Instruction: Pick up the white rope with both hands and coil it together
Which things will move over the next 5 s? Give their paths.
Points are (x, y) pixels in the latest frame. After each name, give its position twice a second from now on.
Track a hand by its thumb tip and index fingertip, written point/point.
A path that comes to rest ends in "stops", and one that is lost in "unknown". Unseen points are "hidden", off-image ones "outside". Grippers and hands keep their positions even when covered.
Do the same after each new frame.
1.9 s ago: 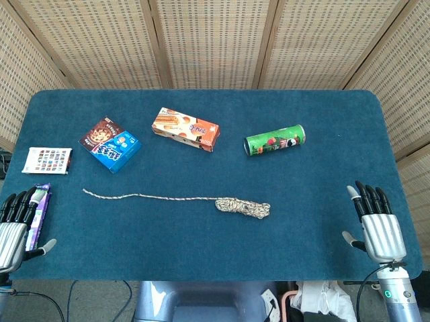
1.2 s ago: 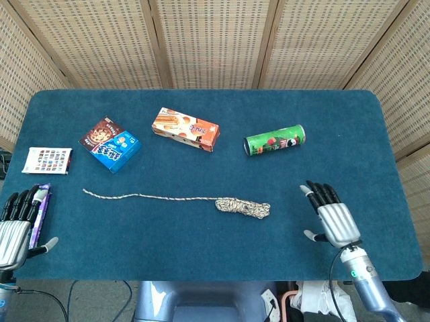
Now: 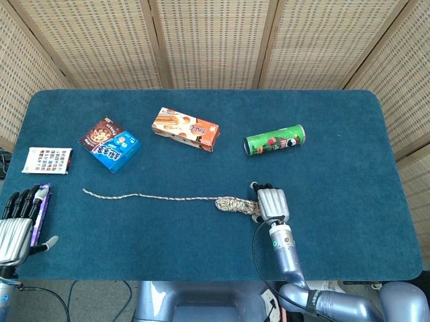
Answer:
white speckled rope: (224, 203) (225, 202) (224, 206) (234, 219) (239, 222) (241, 222) (243, 221) (244, 221) (241, 220) (232, 212) (218, 195)
left robot hand: (57, 237)/(47, 190) (57, 237)/(47, 190) (62, 232)/(57, 186) (80, 211)/(89, 170) (95, 202)/(103, 178) (106, 197)/(113, 184) (110, 195)/(116, 187) (111, 195)/(114, 190) (110, 193)/(112, 189) (105, 190)/(109, 185) (106, 193)/(110, 189)
right robot hand: (254, 217)/(253, 186) (255, 213)/(255, 194) (256, 213)/(251, 195) (267, 219)/(258, 204) (272, 222)/(262, 207) (274, 222)/(264, 207) (276, 221)/(266, 206) (277, 221)/(267, 206) (275, 220)/(265, 205) (264, 214)/(257, 198) (246, 201)/(244, 183)

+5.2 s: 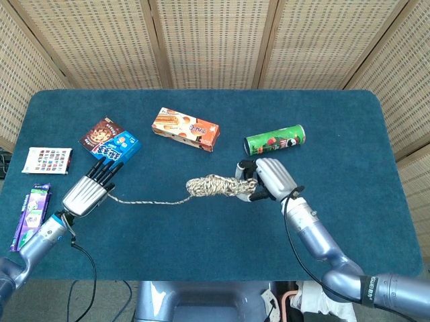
white speckled rope: (212, 188) (218, 147) (219, 154) (209, 167) (201, 187) (196, 200) (195, 189) (206, 162) (220, 136) (224, 134) (228, 131)
left robot hand: (107, 195)/(111, 191) (122, 204)/(126, 201) (146, 204)/(150, 198) (178, 168)/(179, 161) (193, 140)/(192, 133) (184, 125)/(183, 118) (160, 132)/(159, 126) (152, 158)/(152, 152) (146, 178)/(147, 173) (142, 187)/(144, 182) (134, 196)/(136, 191)
right robot hand: (239, 195)/(239, 177) (234, 161)/(242, 146) (236, 164)/(241, 148) (227, 176)/(228, 160) (218, 195)/(216, 179) (213, 207)/(209, 191) (214, 200)/(214, 183) (223, 178)/(225, 160) (238, 155)/(241, 138) (240, 150)/(245, 135) (243, 146)/(250, 132)

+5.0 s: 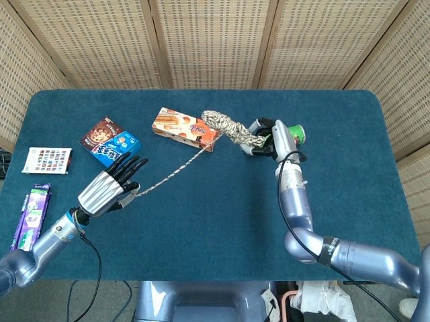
white speckled rope: (228, 131) (220, 145) (211, 162) (201, 180) (193, 185) (194, 169) (201, 155) (207, 146) (211, 143) (210, 148) (207, 155)
left robot hand: (134, 196)/(136, 191) (157, 199)/(159, 194) (191, 172)/(192, 165) (195, 153)/(196, 146) (185, 144)/(184, 138) (169, 152)/(168, 146) (162, 167)/(161, 161) (161, 178)/(160, 173) (162, 183)/(162, 177) (172, 183)/(173, 178) (189, 180)/(190, 175)
right robot hand: (243, 146)/(250, 132) (236, 156)/(241, 140) (226, 170)/(227, 154) (216, 187)/(215, 170) (209, 194)/(208, 176) (211, 183)/(213, 165) (216, 170)/(220, 153) (220, 161)/(227, 144) (224, 157)/(231, 140) (224, 159)/(229, 143) (221, 165)/(224, 149)

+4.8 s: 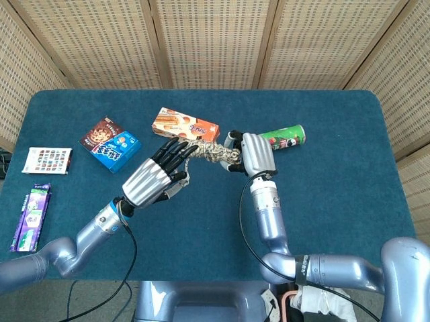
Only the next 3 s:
white speckled rope: (208, 152) (206, 160) (202, 166) (193, 180) (192, 180) (191, 181) (195, 179)
left robot hand: (185, 182)/(187, 177) (194, 176)/(196, 171) (191, 170)/(193, 164) (186, 165)/(190, 160) (182, 164)/(186, 155) (176, 167)/(189, 141) (148, 167)/(163, 125)
right robot hand: (222, 163)/(226, 147) (218, 169)/(220, 153) (215, 174)/(216, 158) (208, 185)/(206, 169) (207, 186)/(205, 170) (205, 186)/(204, 170) (210, 185)/(208, 168)

